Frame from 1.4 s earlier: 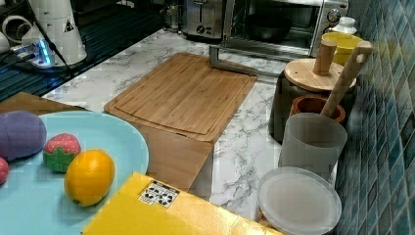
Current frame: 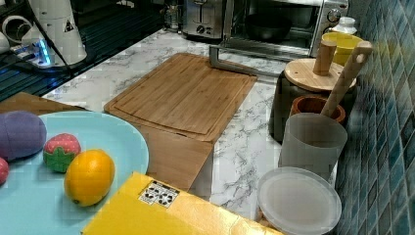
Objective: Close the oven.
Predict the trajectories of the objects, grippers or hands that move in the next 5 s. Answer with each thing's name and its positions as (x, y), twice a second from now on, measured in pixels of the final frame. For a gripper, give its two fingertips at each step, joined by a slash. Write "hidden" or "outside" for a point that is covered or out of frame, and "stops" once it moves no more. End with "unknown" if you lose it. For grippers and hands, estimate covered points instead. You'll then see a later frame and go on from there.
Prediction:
glass toaster oven door: (261, 55) (261, 55) (261, 55) (261, 55) (261, 55) (261, 55) (261, 53) (261, 50) (264, 43) (267, 35) (269, 30)
robot gripper: outside (208, 23)/(228, 40) (211, 41)/(232, 54) (214, 50)/(234, 62) (217, 56)/(236, 66) (220, 57)/(238, 66) (221, 56)/(238, 64) (221, 54)/(237, 62) (231, 41)/(244, 48) (243, 25)/(252, 32) (250, 17)/(256, 23)

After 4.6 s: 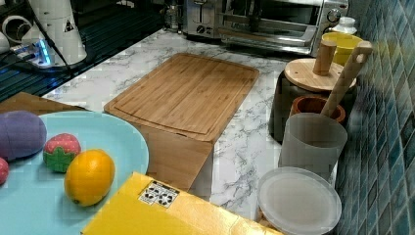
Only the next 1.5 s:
glass toaster oven door: (267, 34) (269, 29) (271, 25) (273, 22)
robot gripper: (245, 21)/(254, 29) (251, 15)/(257, 22) (254, 12)/(259, 18) outside

